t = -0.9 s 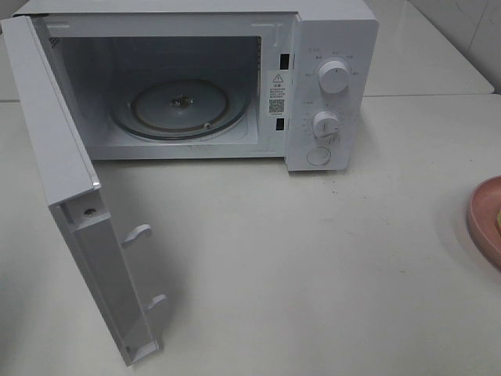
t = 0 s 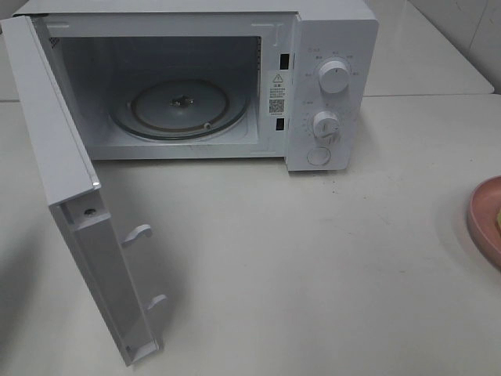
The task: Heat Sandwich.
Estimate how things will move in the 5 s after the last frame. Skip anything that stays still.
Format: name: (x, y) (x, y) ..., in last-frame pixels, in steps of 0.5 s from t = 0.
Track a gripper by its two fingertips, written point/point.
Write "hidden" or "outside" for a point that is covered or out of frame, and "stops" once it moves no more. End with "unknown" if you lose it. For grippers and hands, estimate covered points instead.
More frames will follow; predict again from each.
white microwave door: (72, 179) (72, 179) (131, 147) (161, 114) (164, 105) (164, 101) stops
black robot gripper: outside (27, 133)/(42, 190) (95, 121)/(111, 173) (159, 94)/(182, 136) (215, 66)/(244, 100) (248, 65)/(277, 97) (262, 60)/(293, 92) (226, 74)/(257, 101) (194, 123)/(226, 134) (163, 180)/(196, 173) (43, 174)/(76, 176)

